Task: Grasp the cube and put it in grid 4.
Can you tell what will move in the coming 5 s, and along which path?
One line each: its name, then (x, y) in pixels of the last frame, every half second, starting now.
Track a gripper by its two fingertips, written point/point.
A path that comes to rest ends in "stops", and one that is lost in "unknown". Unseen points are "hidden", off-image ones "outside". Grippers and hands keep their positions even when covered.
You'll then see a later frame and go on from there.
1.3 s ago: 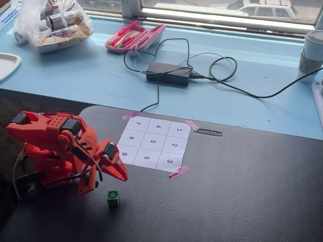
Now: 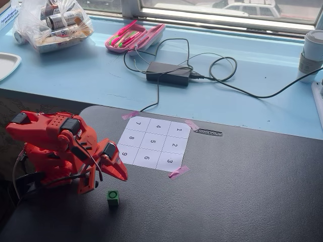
red robot gripper: (127, 180)/(125, 181) (127, 180)/(125, 181) (124, 181)/(122, 182) (123, 180)/(119, 181) (124, 178)/(116, 178) (126, 181)/(111, 178) (124, 185)/(106, 182) (121, 190)/(103, 187) (123, 197)/(104, 197) (121, 202)/(105, 201) (124, 189)/(112, 189)

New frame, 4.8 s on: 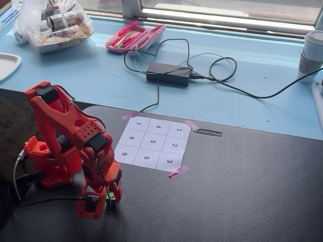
green cube: (111, 199) hidden hidden (157, 120) (155, 120) (153, 121) (155, 124) stops
red robot gripper: (118, 202)/(105, 202) (133, 168)/(122, 169) (148, 135)/(138, 137) (158, 124)/(149, 128) (159, 120)/(151, 125) (158, 121)/(150, 126) (161, 123)/(152, 129) (162, 119)/(152, 126) (165, 109)/(154, 115) (159, 126)/(154, 131) (143, 157)/(141, 159)

